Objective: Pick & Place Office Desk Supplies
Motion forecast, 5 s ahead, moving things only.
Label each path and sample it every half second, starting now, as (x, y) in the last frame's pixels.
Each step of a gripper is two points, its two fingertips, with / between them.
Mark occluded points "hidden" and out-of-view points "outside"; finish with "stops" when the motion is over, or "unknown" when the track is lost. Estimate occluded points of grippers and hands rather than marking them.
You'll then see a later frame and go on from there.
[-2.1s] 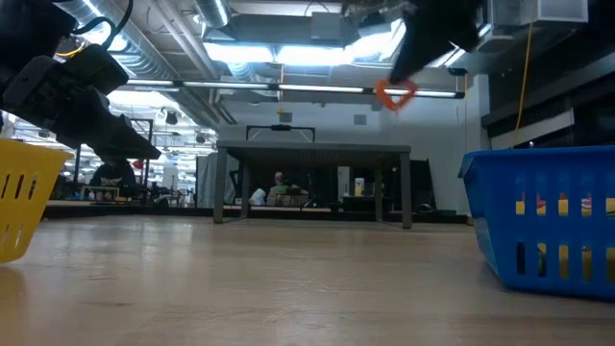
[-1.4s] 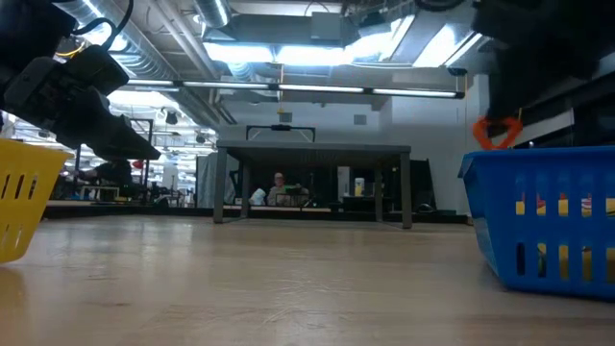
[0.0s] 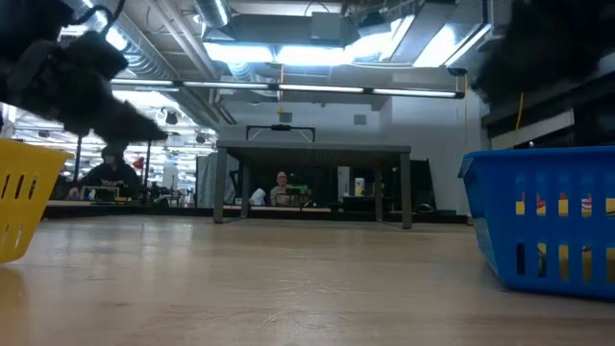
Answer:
robot's left gripper: (167, 139)/(158, 131) (170, 98)/(160, 88) (166, 48)/(152, 34) (164, 53)/(150, 40) (161, 68)/(146, 58) (158, 65)/(141, 56) (152, 60)/(131, 51) (152, 60)/(131, 51) (152, 61)/(131, 50) (147, 74)/(126, 64) (147, 84)/(126, 74)
robot's right gripper: (474, 91)/(485, 103) (472, 38)/(476, 53) (458, 20)/(465, 35) (423, 21)/(437, 39) (432, 108)/(452, 120) (371, 55)/(386, 74) (338, 10)/(351, 41) (448, 100)/(472, 115) (575, 107)/outside (586, 160)/outside (595, 178)/outside

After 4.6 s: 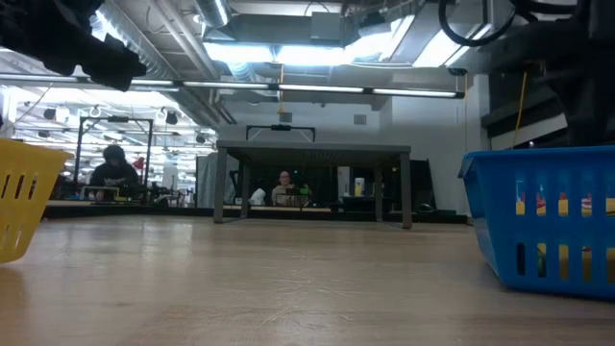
orange plastic basket: hidden hidden hidden (499, 199) (446, 127) (402, 74) (389, 100) (377, 123) (369, 129) stops
robot's left gripper: (147, 75)/(126, 65) (147, 85)/(126, 75) (146, 87)/(125, 78) (146, 87)/(125, 78) (145, 83)/(122, 73) (145, 83)/(122, 72) (144, 84)/(123, 72) (145, 84)/(123, 72) (142, 88)/(120, 77) stops
robot's right gripper: (586, 161)/outside (597, 183)/outside outside (588, 195)/(589, 195) (512, 79)/(512, 79) (415, 79)/(415, 79) (395, 110)/(396, 110) (393, 132)/(393, 132) (386, 141)/(387, 141) stops

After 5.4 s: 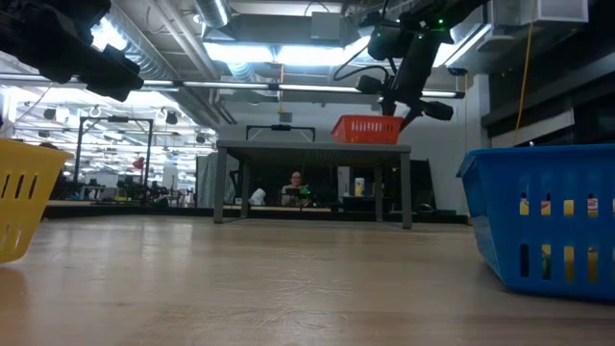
robot's left gripper: (142, 88)/(120, 77) (140, 90)/(117, 79) (139, 90)/(116, 79) (145, 115)/(127, 107) (189, 119)/(171, 112) (267, 94)/(250, 95) outside outside outside outside outside
robot's right gripper: (382, 140)/(388, 142) (380, 139)/(390, 142) (379, 101)/(396, 107) outside outside outside outside outside outside outside outside

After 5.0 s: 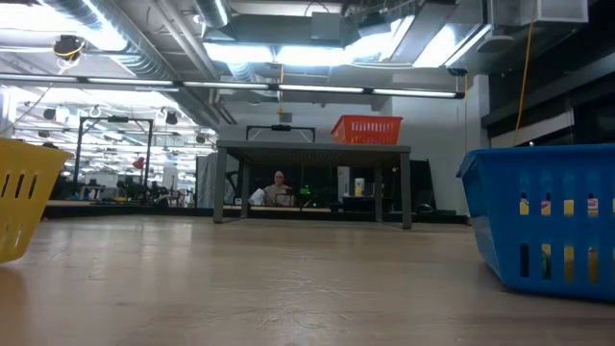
robot's left gripper: outside outside outside outside (518, 62)/(539, 50) (580, 54)/outside (541, 120)/(567, 115) (516, 125)/(544, 121) (603, 48)/outside (596, 117)/outside (604, 147)/outside

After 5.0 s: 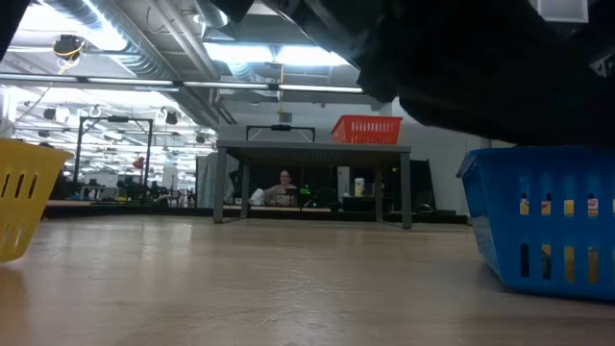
blue plastic basket: (556, 221) (553, 222) (557, 182) (547, 191) (541, 213) (521, 198) (452, 148) (376, 97) (312, 80) (281, 94) (272, 109)
robot's left gripper: (604, 147)/outside outside outside (560, 159)/(561, 159) (545, 186)/(552, 189) (519, 191)/(519, 191) (417, 80)/(417, 80) (367, 65)/(367, 65) (312, 52)/(312, 52) (293, 76)/(293, 76) (289, 96)/(289, 96)

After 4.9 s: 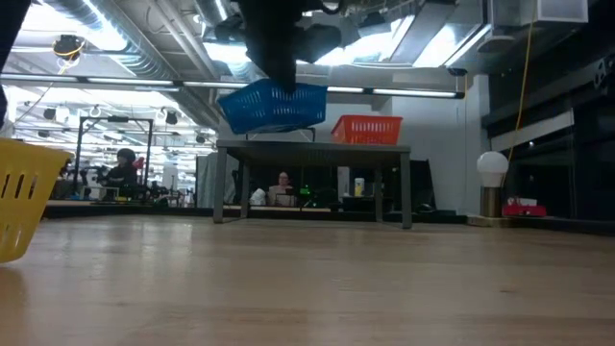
blue plastic basket: (273, 107) (269, 120) (271, 127) (273, 128) (273, 128) (273, 128) (273, 128) (273, 128) (273, 128) (272, 128) (267, 126)
robot's left gripper: (290, 92)/(290, 92) (280, 112)/(281, 112) (288, 123)/(288, 123) (284, 118)/(292, 121) (285, 88)/(295, 91) (264, 44)/(269, 38) (248, 85)/(252, 79) (243, 128)/(248, 122) (250, 128)/(254, 121) (249, 134)/(254, 130) (247, 135)/(250, 133)

